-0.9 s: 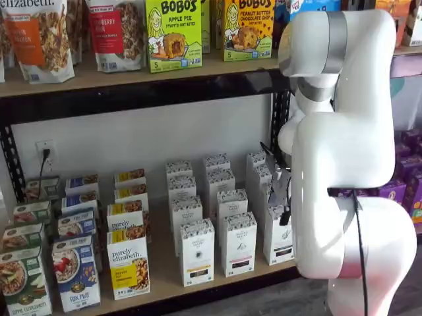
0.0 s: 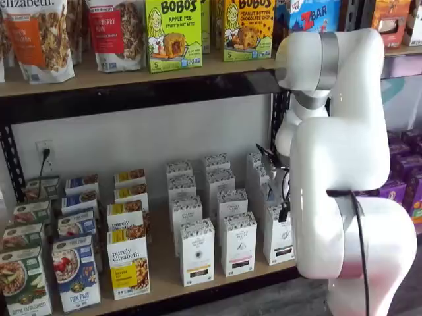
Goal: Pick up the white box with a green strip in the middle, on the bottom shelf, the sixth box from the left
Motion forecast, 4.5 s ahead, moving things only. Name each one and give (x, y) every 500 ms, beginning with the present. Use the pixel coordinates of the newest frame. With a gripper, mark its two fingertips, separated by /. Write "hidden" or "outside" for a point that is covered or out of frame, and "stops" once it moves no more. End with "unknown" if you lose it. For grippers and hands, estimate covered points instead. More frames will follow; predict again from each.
white box with green strip: (280, 234) (280, 234) (280, 234) (280, 234) (280, 234) (280, 234) (281, 234) (282, 236) (284, 238) (286, 242)
robot gripper: (282, 222)/(308, 217) (281, 224)/(307, 219) (281, 227)/(306, 222) (282, 230)/(305, 225) (282, 232)/(305, 227) (281, 232)/(305, 227) (280, 231)/(304, 225) (281, 232)/(305, 226) (283, 233)/(307, 228) (284, 236)/(309, 231)

